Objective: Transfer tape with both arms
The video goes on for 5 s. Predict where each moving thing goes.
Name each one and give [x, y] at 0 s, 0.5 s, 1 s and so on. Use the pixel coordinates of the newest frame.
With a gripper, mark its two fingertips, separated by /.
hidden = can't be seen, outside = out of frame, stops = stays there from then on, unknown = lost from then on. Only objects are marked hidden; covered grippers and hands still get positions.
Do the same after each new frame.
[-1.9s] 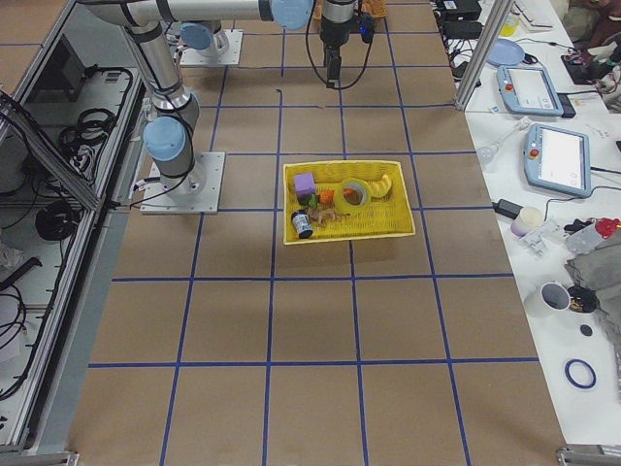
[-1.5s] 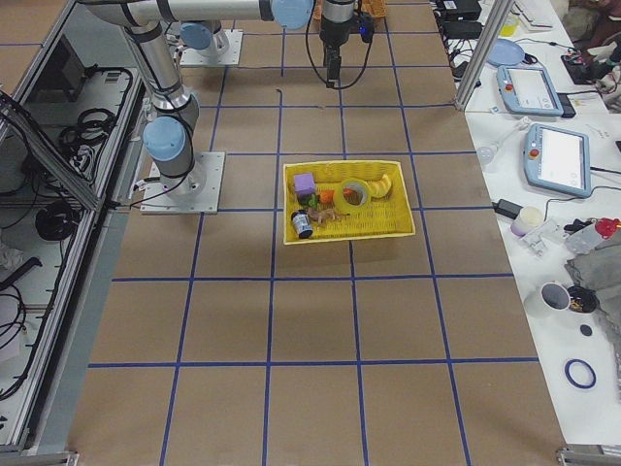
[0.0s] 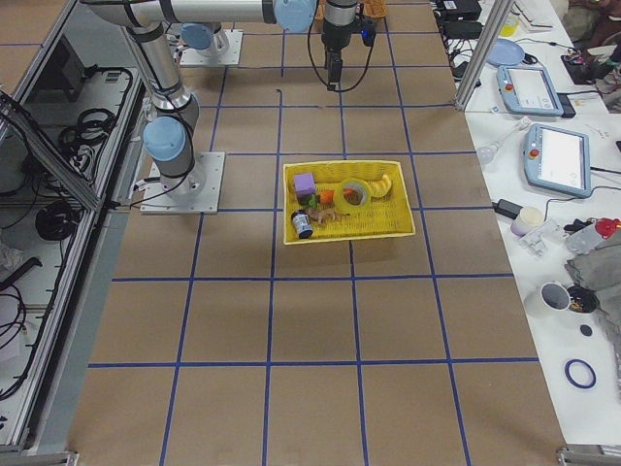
yellow tape roll: [352, 195] [352, 195] [352, 195] [352, 195] [354, 193] [357, 190] [357, 181] [344, 146] [331, 111] [320, 85] [317, 89]
robot's right gripper: [328, 71]/[331, 90] [333, 73]/[335, 92] [345, 100]/[345, 121] [358, 145]/[360, 167] [350, 172]/[350, 193] [350, 184]/[349, 191] [361, 164]/[361, 169] [354, 109]/[354, 113] [334, 77]/[333, 81] [322, 76]/[322, 79] [324, 64]/[322, 76]

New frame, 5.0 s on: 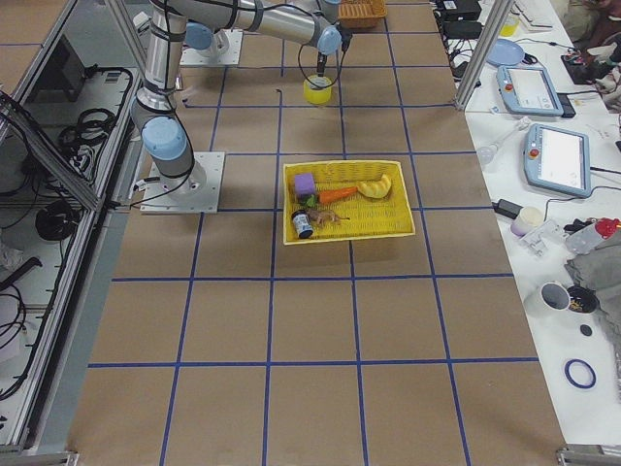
yellow tape roll: [317, 89] [317, 89] [317, 89] [317, 89] [317, 89] [317, 89] [320, 85] [328, 69] [339, 46] hidden hidden
robot's left gripper: outside outside/[335, 8] [332, 27]/[333, 38] [323, 57]/[324, 68] [316, 71]/[317, 81] [319, 77]/[319, 87] [320, 81]/[320, 84] [328, 65]/[328, 68] [340, 22]/[339, 24] outside outside
robot's right gripper: [324, 65]/[321, 77] [340, 63]/[338, 80] [342, 77]/[343, 97] [336, 76]/[336, 96] [334, 84]/[335, 103] stops

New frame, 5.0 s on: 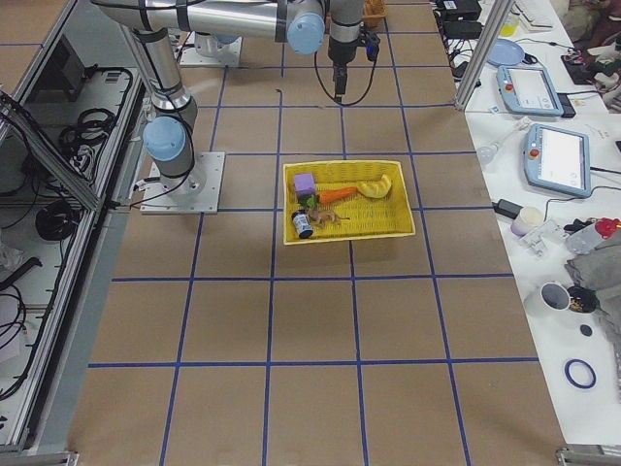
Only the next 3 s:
robot's left gripper: outside [340, 5]/[339, 8] outside outside outside outside outside/[332, 2]

